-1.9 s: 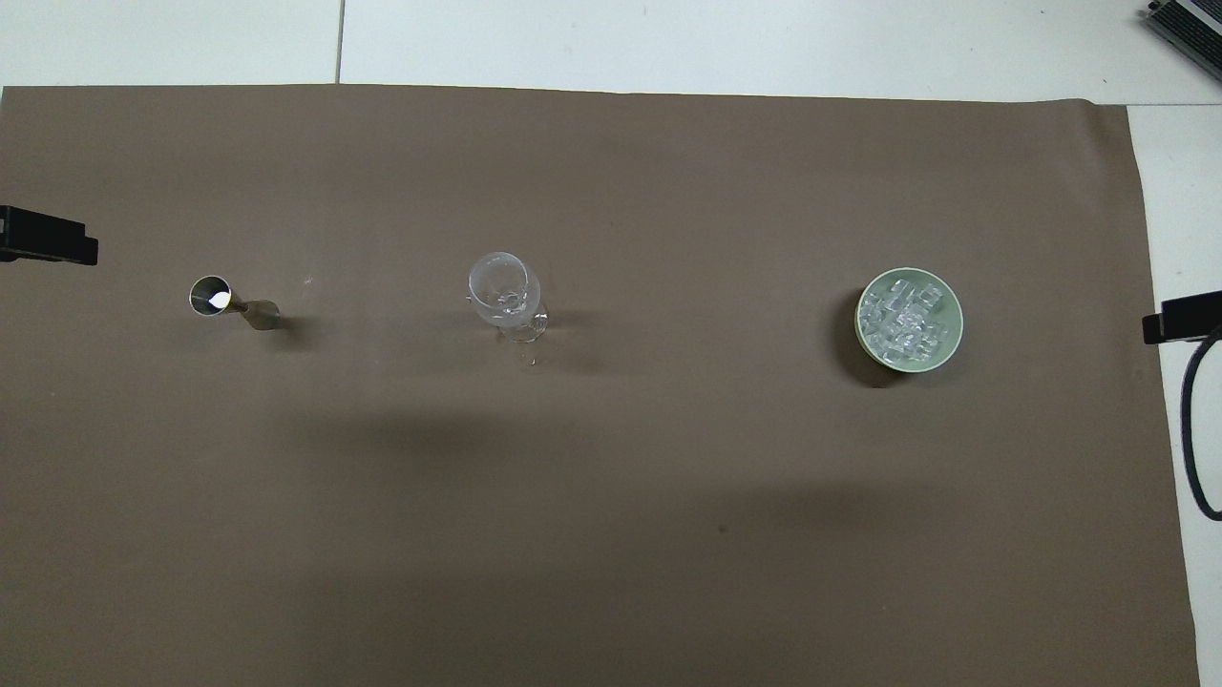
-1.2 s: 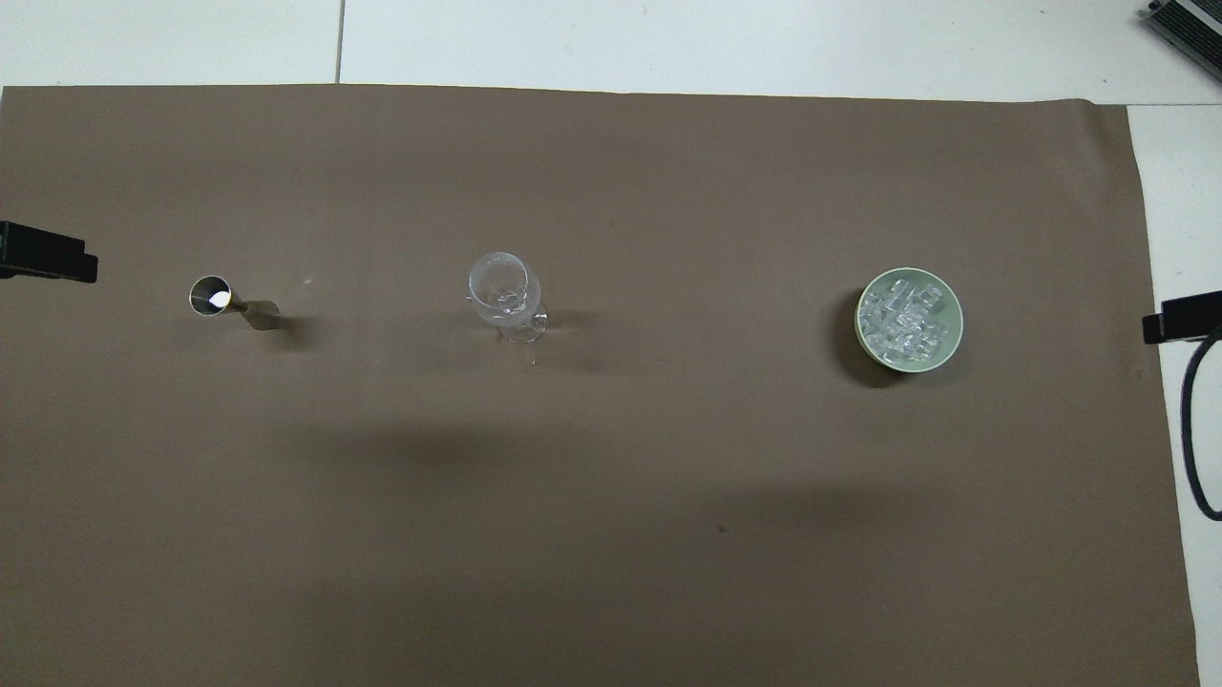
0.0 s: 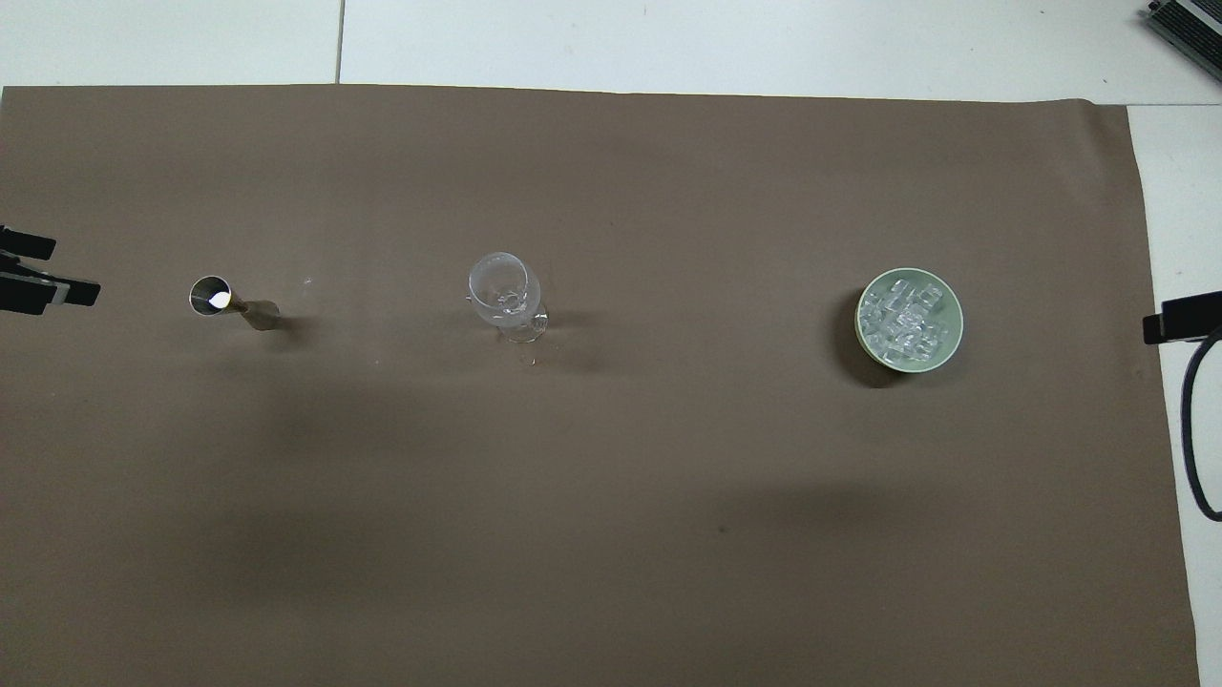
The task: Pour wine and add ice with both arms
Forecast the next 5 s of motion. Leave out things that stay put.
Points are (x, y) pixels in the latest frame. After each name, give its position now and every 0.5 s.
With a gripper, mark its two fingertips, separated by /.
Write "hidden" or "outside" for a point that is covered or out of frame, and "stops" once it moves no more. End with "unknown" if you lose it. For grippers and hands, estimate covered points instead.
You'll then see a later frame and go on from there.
robot's left gripper: (89, 293)/(48, 251) (98, 323)/(87, 275) (147, 336)/(150, 277) (183, 341)/(187, 278) (207, 342)/(209, 277) (218, 344)/(218, 283) (228, 337)/(229, 281) (235, 331)/(235, 281) (240, 329)/(240, 288) (247, 324)/(247, 297) (247, 318)/(247, 302)

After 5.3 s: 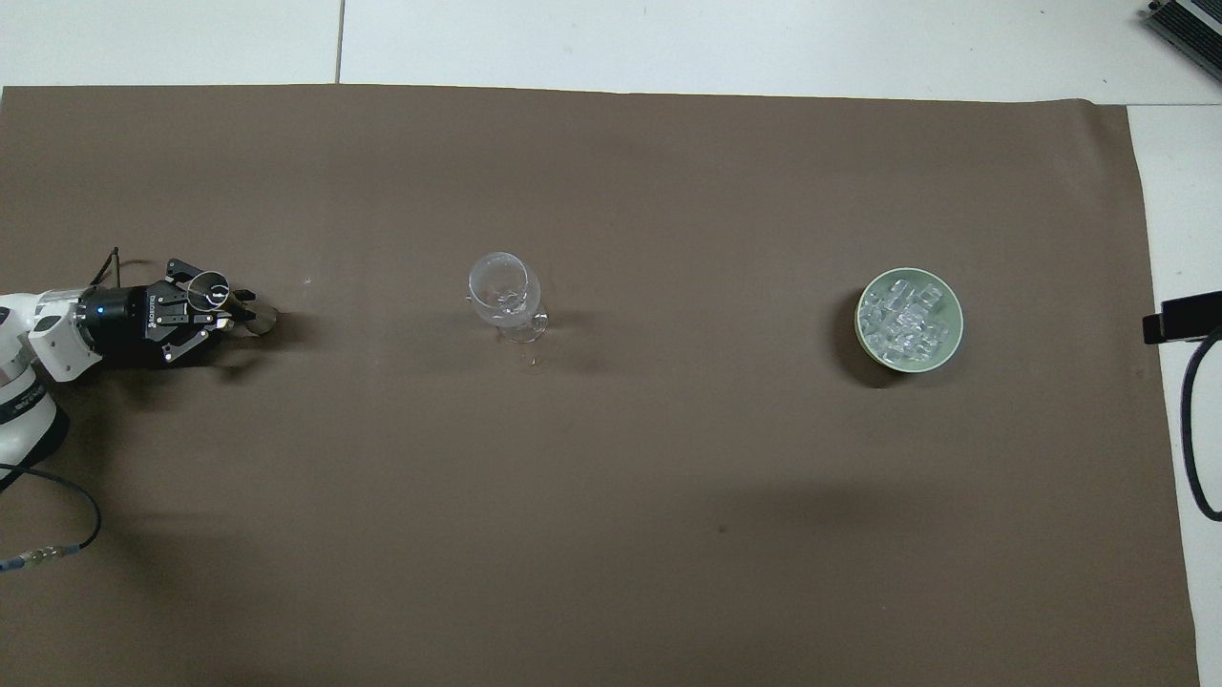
metal jigger: (231, 303) (256, 282) (312, 268) (377, 265) (390, 252) (382, 246) (406, 241) (418, 249) (430, 261) (434, 266) (434, 272)
robot's left gripper: (247, 315)/(247, 300) (270, 291)/(271, 273) (332, 284)/(336, 266) (394, 283)/(398, 265) (409, 268)/(413, 250) (394, 269)/(397, 249) (415, 262)/(417, 243) (430, 270)/(432, 251) (434, 282)/(436, 264) (440, 289)/(442, 271) (440, 293)/(441, 275)

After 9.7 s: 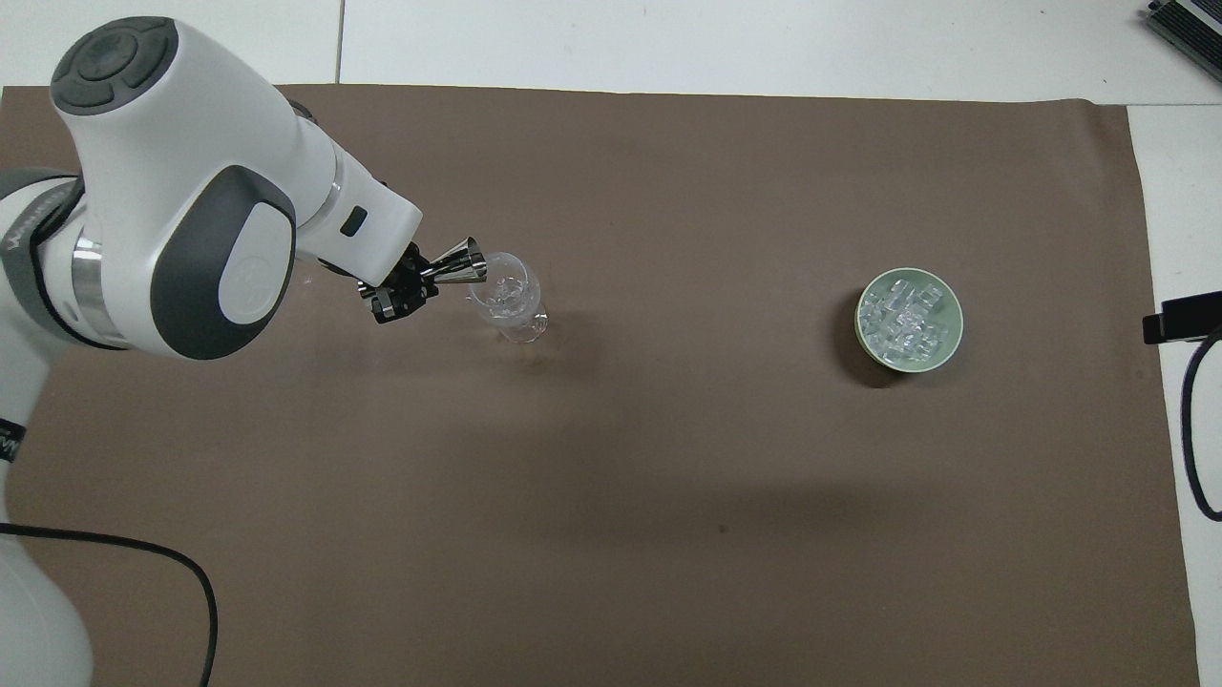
metal jigger: (441, 269) (441, 271) (441, 272) (441, 272) (375, 249) (272, 241) (166, 285) (120, 310) (115, 311) (138, 291) (160, 279)
robot's left gripper: (429, 292)/(426, 274) (431, 294)/(427, 277) (432, 295)/(427, 277) (428, 294)/(424, 277) (381, 271)/(377, 253) (237, 271)/(237, 253) (166, 310)/(169, 293) (127, 334)/(127, 318) (130, 334)/(128, 319) (157, 302)/(154, 287) (183, 282)/(179, 267)
robot's right gripper: outside/(1152, 330) outside/(1152, 330) outside/(1152, 330) outside/(1152, 330) outside/(1153, 330) outside/(1168, 334) (1206, 318)/(1100, 320) (1063, 304)/(978, 317) (991, 305)/(922, 332) (955, 321)/(894, 352) (938, 308)/(882, 337)

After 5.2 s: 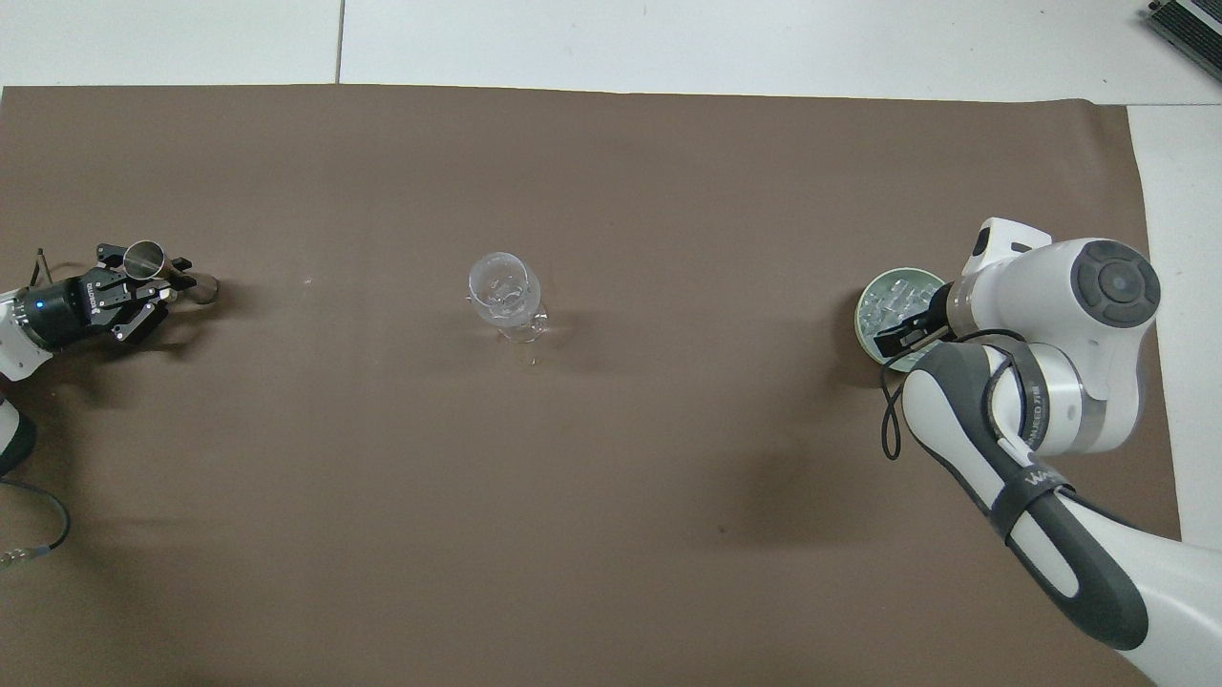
clear ice cube: (897, 332) (897, 332) (897, 332) (894, 330) (894, 330) (894, 329) (908, 312) (914, 306) (897, 307) (869, 308) (729, 305)
robot's left gripper: (186, 281)/(182, 267) (188, 281)/(184, 267) (186, 281)/(181, 264) (183, 283)/(176, 259) (166, 296)/(153, 246) (130, 319)/(118, 260) (48, 312)/(43, 250) (45, 290)/(38, 239) (136, 280)/(79, 256) (155, 271)/(56, 277) (130, 287)/(21, 293)
robot's right gripper: (936, 308)/(882, 337) (937, 308)/(889, 332) (932, 307)/(895, 326) (923, 306)/(890, 324) (916, 309)/(894, 321) (912, 310)/(898, 318) (925, 296)/(910, 304) (937, 301)/(920, 306) (916, 310)/(896, 314) (820, 323)/(799, 324) (724, 309)/(703, 308)

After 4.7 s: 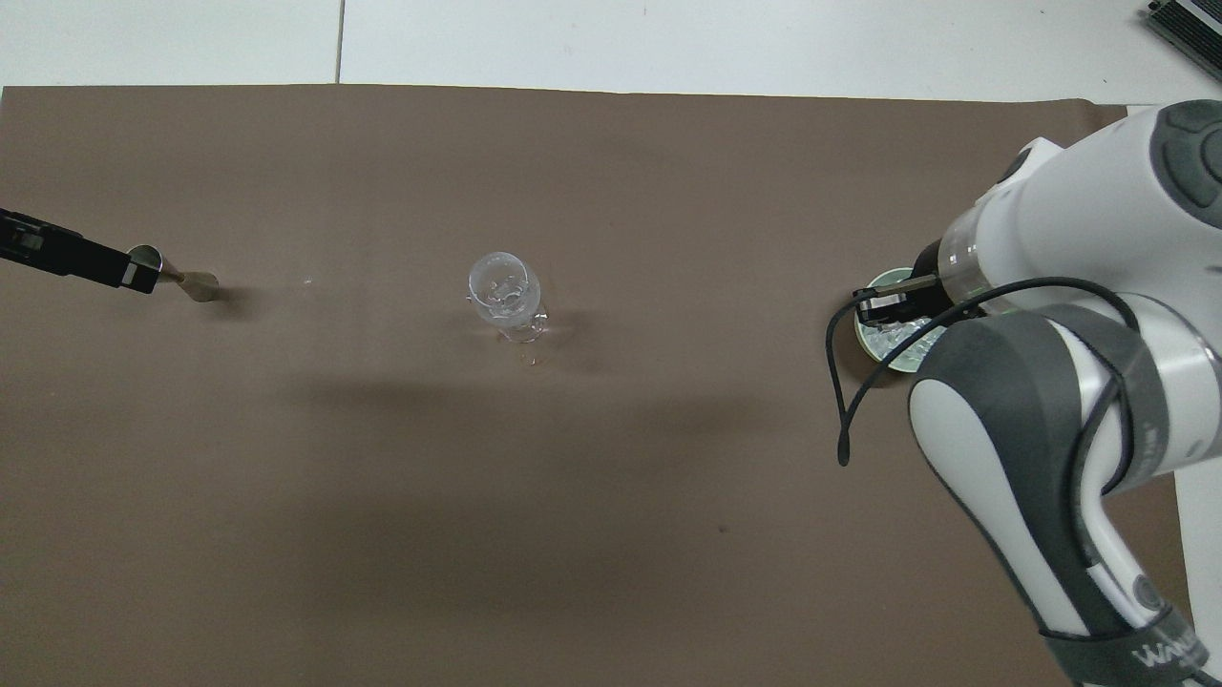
clear ice cube: (865, 309) (625, 301) (553, 288) (520, 286) (489, 284) hidden hidden hidden hidden hidden (508, 298)
robot's left gripper: (143, 283)/(36, 292) (113, 290)/(0, 287) (86, 279)/outside stops
robot's right gripper: (770, 316)/(750, 316) (676, 315)/(655, 314) (604, 297)/(583, 293) (558, 273)/(537, 268) (517, 276)/(496, 271) (505, 265)/(485, 261) (504, 269)/(484, 265) (505, 270)/(482, 265) (513, 272)/(474, 263) (517, 271)/(459, 258) (561, 239)/(473, 217)

